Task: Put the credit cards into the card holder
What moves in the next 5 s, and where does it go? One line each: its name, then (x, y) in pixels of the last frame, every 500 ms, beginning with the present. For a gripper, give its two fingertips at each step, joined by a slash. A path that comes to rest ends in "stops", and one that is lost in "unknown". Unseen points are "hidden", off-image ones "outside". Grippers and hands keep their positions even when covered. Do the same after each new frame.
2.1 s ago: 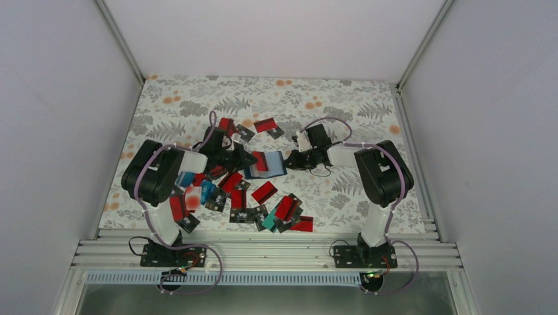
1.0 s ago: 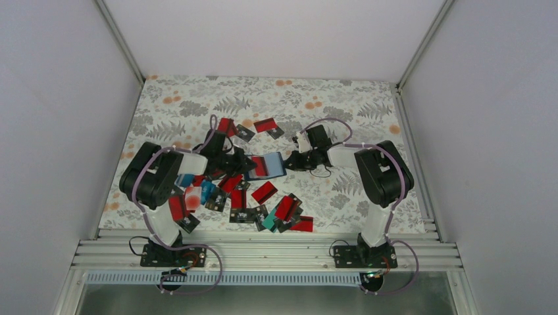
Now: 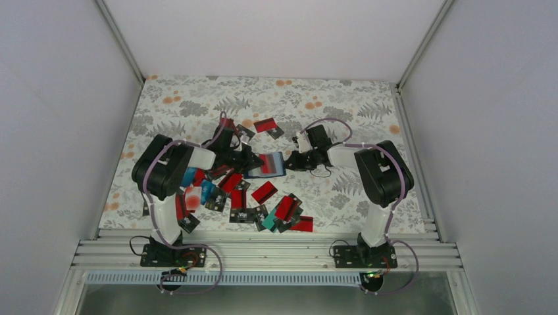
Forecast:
robot's left gripper: (264, 164)/(264, 163) (267, 162)/(267, 162) (268, 161)/(268, 161) (266, 160)/(266, 160) (265, 159)/(265, 159) (267, 158)/(267, 158) (268, 157)/(268, 157) (266, 157)/(273, 154) (255, 158)/(269, 156) (254, 155)/(259, 154) (258, 155)/(258, 155)

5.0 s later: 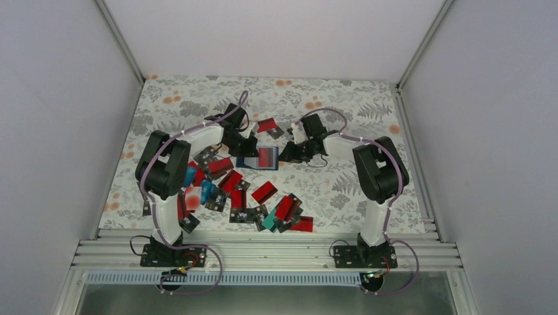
blue card holder: (257, 157) (257, 157) (258, 157) (258, 157) (259, 157) (259, 157) (261, 158) (267, 160) stops
robot's left gripper: (258, 155)/(258, 155) (259, 157)/(259, 157) (260, 157)/(260, 157) (260, 157)/(260, 157) (261, 157)/(261, 157) (261, 157)/(261, 157) (262, 158)/(262, 158) (270, 161)/(270, 161) (259, 152)/(262, 152) (238, 158)/(243, 158) (227, 179)/(237, 179)
robot's right gripper: (279, 159)/(281, 159) (276, 154)/(279, 155) (274, 157)/(277, 158) (273, 157)/(277, 158) (273, 157)/(277, 158) (272, 156)/(275, 156) (270, 154)/(272, 154) (270, 156)/(274, 156) (264, 157)/(269, 157) (247, 157)/(254, 157) (254, 159)/(262, 159)

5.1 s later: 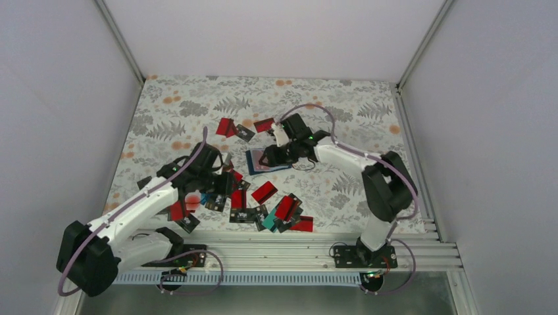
red credit card: (301, 224) (301, 224) (301, 224) (301, 224) (303, 225) (303, 226) (303, 225) (303, 224) (307, 205) (312, 184) (299, 147)
robot's left gripper: (228, 185)/(238, 186) (250, 203)/(261, 207) (280, 201)/(292, 208) (285, 207)/(296, 214) (289, 210)/(299, 218) (289, 210)/(299, 217) (290, 211)/(300, 217) (292, 211)/(301, 217) (292, 210)/(301, 216) (279, 187)/(290, 192) (262, 144)/(273, 150)
robot's right gripper: (260, 163)/(268, 162) (288, 196)/(298, 196) (299, 211)/(311, 213) (309, 228)/(321, 231) (309, 238)/(321, 240) (303, 235)/(313, 240) (304, 234)/(310, 238) (306, 233)/(309, 235) (306, 229)/(307, 229) (314, 200)/(315, 201) (304, 158)/(305, 158)

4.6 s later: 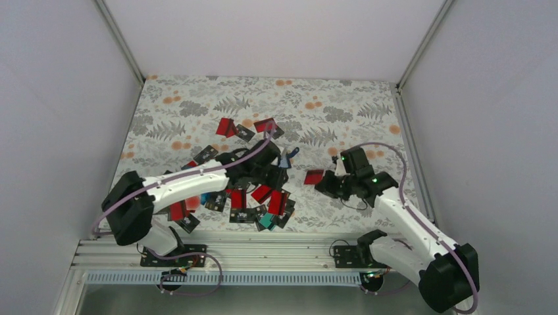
red credit card: (314, 178) (291, 143) (271, 129) (264, 125) (265, 129) (264, 134) (265, 132) (269, 144) (269, 151) (268, 154) (266, 157)
robot's left gripper: (275, 175)/(287, 179) (264, 133)/(274, 141) (268, 115)/(275, 130) (258, 113)/(266, 126) (257, 124)/(264, 135) (263, 133)/(265, 136) (266, 129)/(266, 129) (273, 138)/(273, 138) (269, 146)/(269, 146) (266, 151)/(266, 151) (268, 153)/(268, 153)
robot's right gripper: (316, 187)/(317, 187) (296, 154)/(297, 154) (277, 142)/(278, 141) (272, 132)/(272, 132) (274, 141)/(274, 140) (274, 143)/(274, 142) (274, 144)/(273, 127) (283, 133)/(295, 130) (284, 148)/(292, 149) (282, 148)/(287, 150) (283, 153)/(288, 155)

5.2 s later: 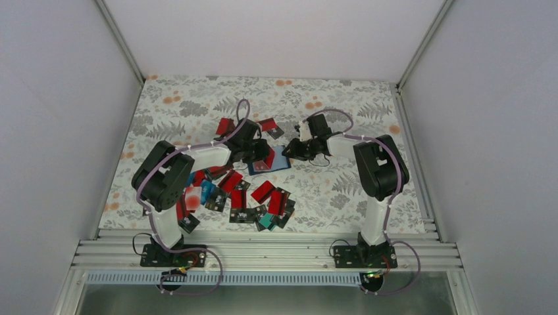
robot's left gripper: (269, 153)/(269, 153) (271, 153)/(271, 153) (271, 154)/(271, 154) (272, 152)/(272, 152) (271, 155)/(271, 155) (272, 157)/(272, 157) (271, 162)/(273, 161) (269, 165)/(279, 160) (263, 166)/(286, 160) stops
robot's right gripper: (283, 154)/(288, 155) (283, 156)/(287, 157) (284, 158)/(287, 159) (284, 159)/(286, 160) (284, 160)/(286, 161) (284, 162)/(285, 162) (283, 166)/(284, 166) stops

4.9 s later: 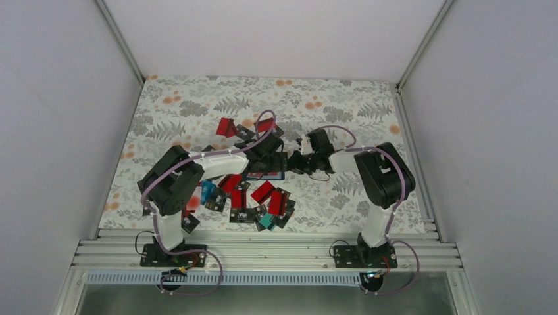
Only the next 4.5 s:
robot's left gripper: (264, 165)/(287, 163) (263, 165)/(287, 165) (265, 165)/(288, 165) (264, 159)/(286, 161) (264, 156)/(271, 157) (268, 163)/(268, 163) (268, 169)/(268, 169) stops

